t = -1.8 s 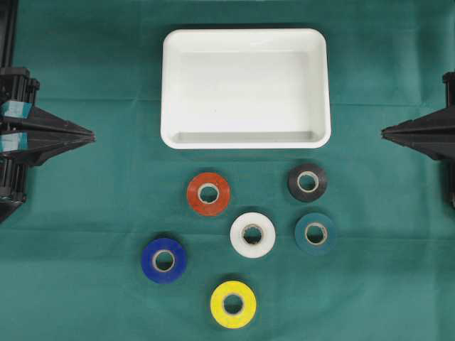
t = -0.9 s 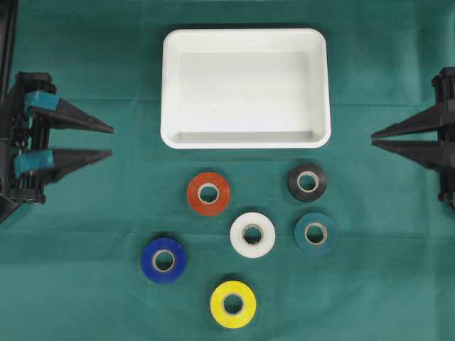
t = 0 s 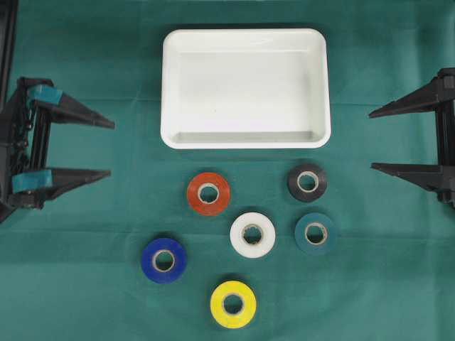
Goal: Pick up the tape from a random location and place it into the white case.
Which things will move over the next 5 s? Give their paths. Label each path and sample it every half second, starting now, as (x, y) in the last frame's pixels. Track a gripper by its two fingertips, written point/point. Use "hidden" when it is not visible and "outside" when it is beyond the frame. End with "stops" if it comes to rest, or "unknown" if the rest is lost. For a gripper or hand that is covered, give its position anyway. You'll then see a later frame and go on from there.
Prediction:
robot's left gripper: (115, 122)/(109, 183) (113, 161)/(96, 223) (126, 165)/(110, 227) (155, 173)/(140, 233) (158, 180)/(143, 240) (169, 200)/(155, 256) (164, 201)/(152, 256) (164, 201)/(153, 256) (167, 204)/(155, 259) (176, 212)/(164, 266) (177, 220)/(165, 270)
robot's right gripper: (378, 172)/(373, 109) (379, 171)/(373, 108) (378, 171)/(373, 108) (377, 172)/(371, 109) (375, 172)/(370, 109) (375, 172)/(370, 110) (374, 173)/(369, 110) (374, 173)/(368, 110) (372, 173)/(367, 111) (369, 174)/(364, 112) (367, 175)/(362, 114)

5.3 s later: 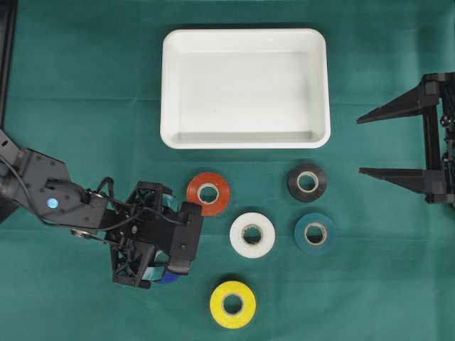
blue tape roll: (164, 261) (164, 261) (163, 261) (161, 256) (156, 257) (147, 256) (145, 255) (145, 255) (148, 241) (158, 184) (158, 117)
robot's left gripper: (178, 222)/(167, 270) (174, 222)/(163, 267) (172, 230)/(165, 257) (168, 238)/(166, 248) (165, 236)/(162, 248) (157, 231)/(153, 244) (154, 229)/(151, 243) (154, 229)/(151, 243) (155, 227)/(151, 240) (163, 160)/(163, 172) (156, 89)/(159, 100)

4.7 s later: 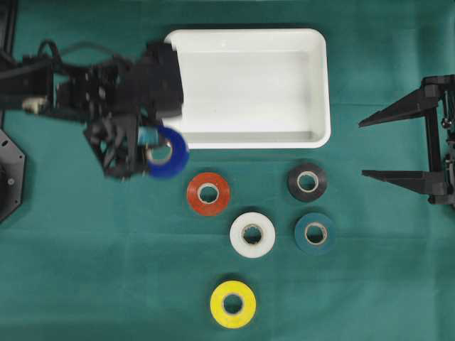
blue tape roll: (162, 151) (155, 93) (197, 85) (234, 83) (247, 81) (247, 81) (246, 86) (243, 96) (241, 104) stops
robot's left gripper: (163, 130)/(164, 142) (150, 68)/(154, 79) (191, 64)/(196, 75) (240, 59)/(244, 69) (247, 58)/(250, 69) (246, 59)/(249, 70) (246, 59)/(249, 70) (245, 74)/(248, 84) (241, 84)/(244, 93) (237, 71)/(248, 105) (231, 47)/(245, 88)

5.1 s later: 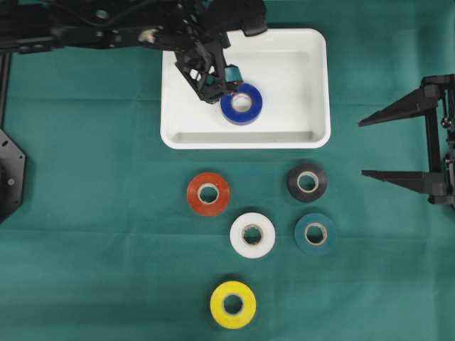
robot's left gripper: (229, 41)/(243, 84) (221, 41)/(235, 86) (241, 94)/(246, 142) (214, 90)/(220, 140) (161, 85)/(165, 140) (112, 98)/(115, 152) (109, 101)/(112, 155) stops
robot's right gripper: (366, 178)/(362, 118) (367, 177)/(362, 116) (367, 177)/(362, 116) (367, 175)/(362, 114) (370, 174)/(365, 113) (370, 174)/(366, 112) (370, 174)/(365, 113) (380, 216)/(365, 154) (385, 231)/(367, 170) (373, 235)/(355, 174) (332, 245)/(314, 184)

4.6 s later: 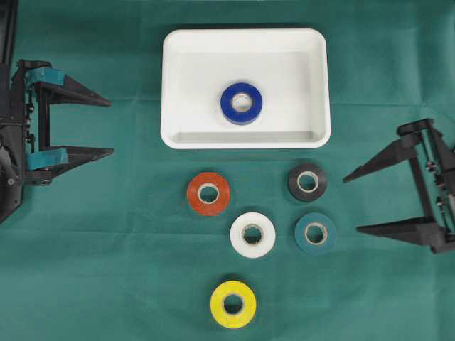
robot's right gripper: (364, 237)/(346, 176) (322, 248)/(304, 186) (276, 259)/(259, 196) (268, 258)/(257, 199) (275, 265)/(264, 209) (275, 266)/(264, 210) (274, 266)/(263, 210) (271, 267)/(260, 213) (265, 269)/(254, 217) (260, 270)/(251, 222) (256, 272)/(247, 225)

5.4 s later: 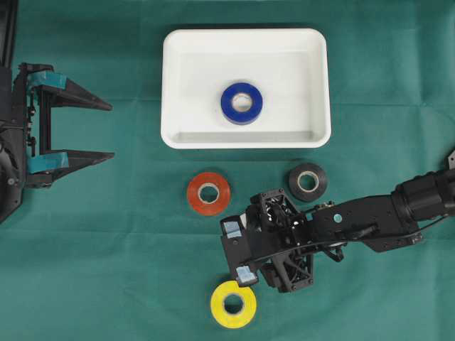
white tape roll: (252, 235) (253, 232) (255, 228) (256, 223) (258, 210) (261, 201) (262, 200) (263, 185) (269, 112) (277, 43) (283, 18)
robot's right gripper: (257, 272)/(248, 227) (256, 258)/(252, 234) (256, 255)/(253, 237) (255, 252)/(252, 232) (256, 243)/(253, 221) (266, 233)/(263, 209) (267, 233)/(263, 208) (267, 233)/(263, 208) (255, 167)/(256, 143) (261, 65)/(269, 44) (270, 39)/(279, 19)

